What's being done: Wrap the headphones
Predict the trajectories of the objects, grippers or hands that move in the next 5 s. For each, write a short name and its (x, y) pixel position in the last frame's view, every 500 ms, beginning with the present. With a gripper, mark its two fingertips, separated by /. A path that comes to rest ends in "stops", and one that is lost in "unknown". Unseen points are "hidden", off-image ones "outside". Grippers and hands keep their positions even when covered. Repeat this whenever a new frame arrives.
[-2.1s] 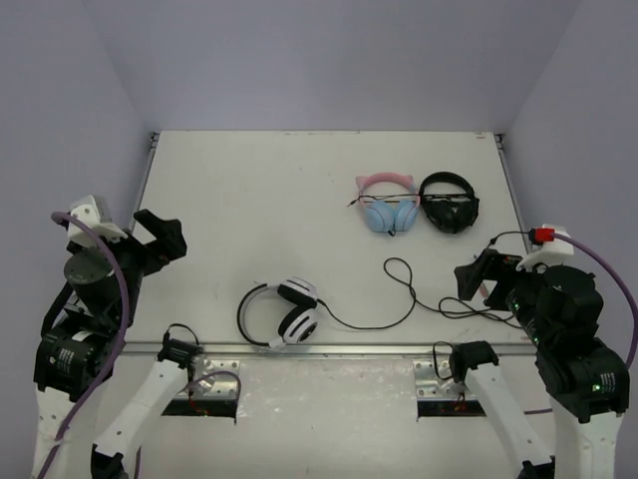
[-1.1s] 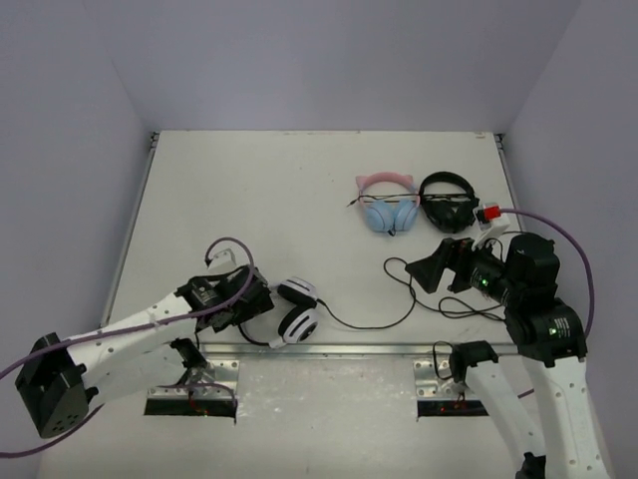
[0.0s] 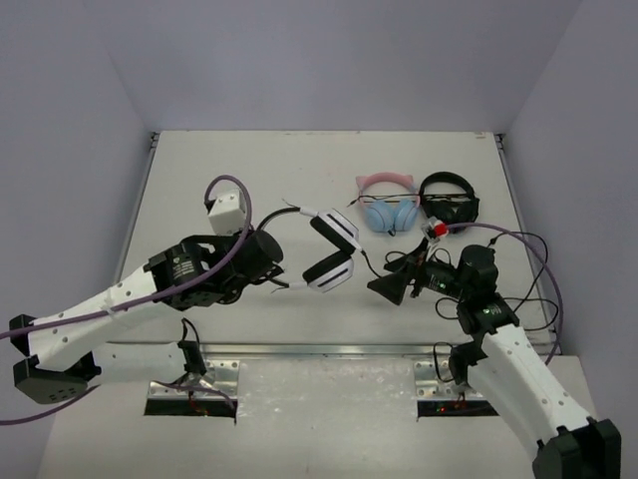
white and black headphones: (312, 249) (300, 207) (277, 163) (287, 158) (322, 190) (354, 233) (357, 284) (353, 277) (354, 280) (356, 290) (355, 281)
black headphone cable: (474, 284) (446, 278) (424, 275) (424, 279) (433, 291) (436, 297) (434, 296) (437, 291) (439, 289) stops
robot's left gripper: (255, 255)/(255, 255) (234, 206)/(235, 206) (205, 177)/(205, 177) (216, 166)/(216, 166) (262, 168)/(262, 168) (315, 206)/(315, 206) (341, 243)/(341, 244) (330, 229)/(330, 229) (330, 235)/(330, 235) (332, 245)/(332, 245) (326, 237)/(326, 237)
robot's right gripper: (368, 285)/(382, 268) (342, 281)/(353, 262) (348, 269)/(351, 264) (355, 265)/(355, 265) (395, 252)/(395, 252) (393, 266)/(393, 266) (396, 248)/(396, 248) (402, 233)/(402, 233) (381, 231)/(381, 231) (382, 231)/(382, 231) (390, 228)/(390, 228)

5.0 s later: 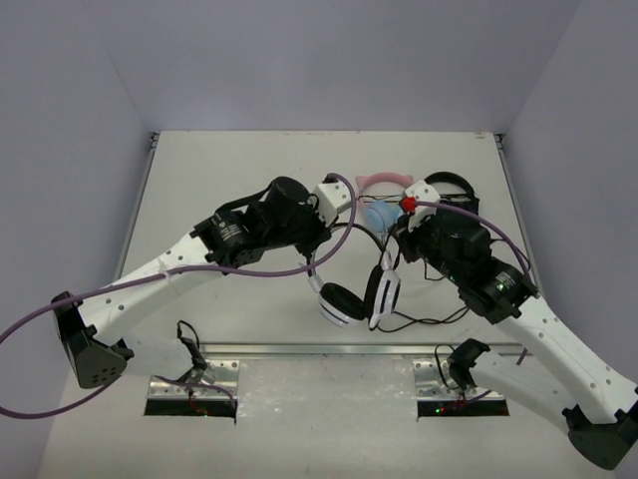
white and black headphones: (355, 281) (352, 273) (359, 285) (346, 268) (317, 220) (296, 169) (292, 114) (297, 107) (311, 167) (319, 241) (335, 278)
black headphone cable: (439, 285) (439, 285) (439, 283) (437, 281) (417, 277) (398, 274) (380, 274) (373, 278) (378, 289) (384, 294) (384, 294)
robot's left gripper: (327, 237)/(327, 237) (320, 230)/(320, 230) (329, 245)/(329, 245) (314, 228)/(314, 228) (280, 183)/(281, 183) (213, 135)/(213, 135) (212, 126)/(212, 125) (227, 119)/(227, 118) (245, 165)/(245, 165) (273, 228)/(273, 228) (294, 259)/(294, 259)
robot's right gripper: (391, 227)/(391, 227) (379, 227)/(379, 227) (378, 220)/(378, 220) (372, 229)/(372, 229) (333, 232)/(345, 210) (327, 241)/(327, 241) (318, 281)/(318, 281) (306, 297)/(306, 297) (316, 268)/(316, 268) (316, 258)/(316, 258) (332, 220)/(332, 220)

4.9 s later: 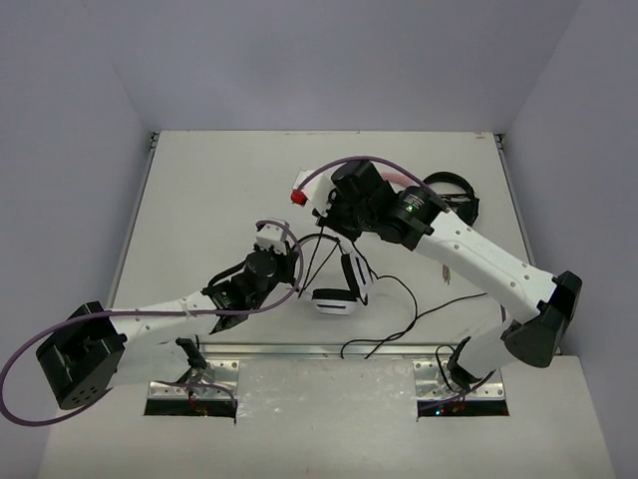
white and black headphones: (336, 277) (333, 278) (329, 274) (320, 261) (313, 248) (313, 267) (315, 280) (308, 264) (289, 231) (278, 163) (265, 113)
black headphone cable: (384, 294) (384, 292) (384, 292) (384, 289) (382, 284) (382, 285) (383, 289) (374, 282) (353, 263) (332, 247) (308, 232)
robot's left gripper: (293, 254)/(293, 254) (289, 255)/(289, 255) (284, 246)/(284, 246) (275, 224)/(276, 224) (269, 198)/(271, 199) (274, 219)/(275, 220) (282, 229)/(283, 230) (276, 218)/(277, 219) (246, 187)/(247, 187) (229, 151)/(229, 151) (206, 127)/(207, 126)
robot's right gripper: (334, 223)/(334, 223) (341, 210)/(341, 210) (354, 213)/(354, 213) (338, 225)/(341, 221) (314, 225)/(314, 225) (338, 216)/(339, 215) (354, 237)/(355, 236) (335, 246)/(341, 232) (321, 247)/(324, 236) (297, 265)/(298, 262) (277, 297)/(277, 293)

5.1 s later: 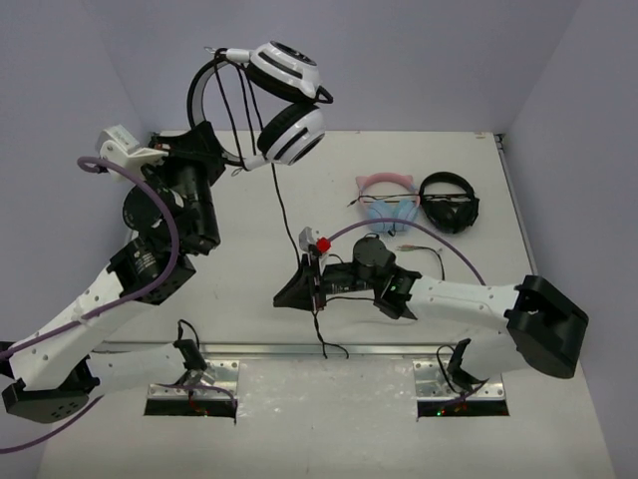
white and black headphones: (263, 107) (277, 132) (288, 192) (296, 205) (301, 197) (304, 215) (313, 245) (307, 256) (317, 279) (283, 231) (260, 187)
black headphone cable: (304, 230) (298, 243) (311, 269) (316, 276) (314, 275) (323, 270) (341, 268) (344, 262) (346, 264) (322, 238) (308, 220)
robot's left gripper: (203, 126)/(204, 125) (215, 137)/(216, 136) (228, 182)/(229, 182) (254, 230)/(255, 230) (247, 209)/(247, 209) (252, 221)/(253, 220) (269, 233)/(270, 233) (263, 230)/(264, 230) (282, 237)/(283, 238) (244, 190)/(245, 191) (192, 145)/(194, 144)
robot's right gripper: (275, 302)/(275, 300) (262, 329)/(262, 329) (269, 309)/(269, 309) (290, 271)/(290, 271) (271, 306)/(271, 306) (284, 293)/(284, 293) (311, 236)/(311, 236) (364, 186)/(365, 184) (362, 213)/(363, 212) (319, 233)/(329, 219) (319, 268)/(321, 265)

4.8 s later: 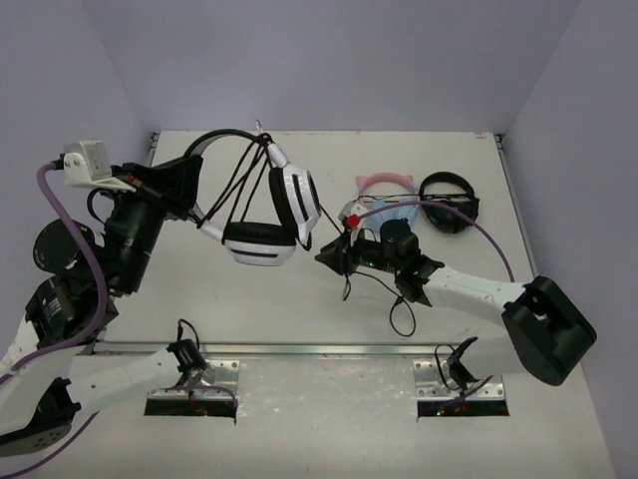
white and black headphones: (259, 201) (260, 168) (249, 139) (234, 130) (245, 113) (257, 116) (278, 169) (299, 235) (313, 292) (303, 281) (306, 223)
black headphone cable: (309, 225) (306, 213) (293, 201) (274, 195) (274, 205) (278, 215) (296, 227) (320, 249) (343, 267) (329, 265) (308, 235)
robot's left gripper: (203, 156)/(204, 156) (213, 137)/(215, 136) (183, 131)/(185, 130) (173, 127)/(174, 126) (167, 132)/(168, 131) (220, 127)/(221, 126) (218, 182)/(219, 181) (265, 241)/(266, 241) (282, 258)/(283, 258) (263, 246)/(264, 246) (246, 195)/(247, 195)
robot's right gripper: (318, 256)/(321, 251) (312, 293)/(315, 284) (303, 283)/(309, 267) (307, 288)/(312, 273) (299, 304)/(299, 304) (290, 366)/(290, 366) (285, 281)/(285, 281) (342, 221)/(342, 221) (401, 185)/(401, 185) (383, 193)/(383, 193) (327, 234)/(327, 234)

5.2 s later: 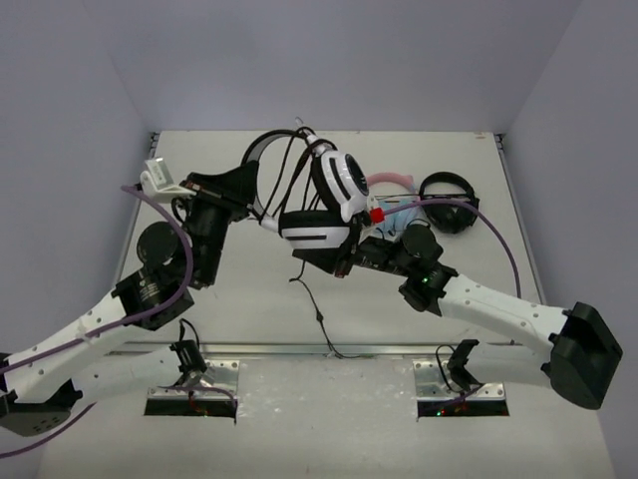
white and black headphones: (309, 193) (294, 109) (263, 92) (277, 139) (297, 222) (305, 285) (304, 274) (298, 203) (285, 160) (293, 160) (296, 173)
black headphone cable: (297, 220) (284, 156) (260, 150) (267, 179) (290, 226) (317, 257) (313, 250) (286, 190) (265, 150) (276, 161) (284, 178)
robot's left gripper: (251, 163)/(252, 163) (242, 112)/(242, 112) (209, 129)/(209, 128) (218, 152)/(219, 151) (253, 226)/(254, 226) (269, 257)/(270, 257) (266, 230)/(267, 230) (243, 162)/(244, 162) (233, 134)/(234, 134) (232, 135)/(233, 135) (242, 204)/(243, 203)
robot's right gripper: (294, 253)/(294, 252) (269, 285)/(269, 280) (262, 324)/(262, 324) (275, 339)/(275, 339) (312, 277)/(312, 277) (388, 200)/(388, 200) (362, 204)/(362, 204) (330, 233)/(331, 231) (304, 254)/(304, 254) (264, 296)/(264, 295) (287, 288)/(288, 287)

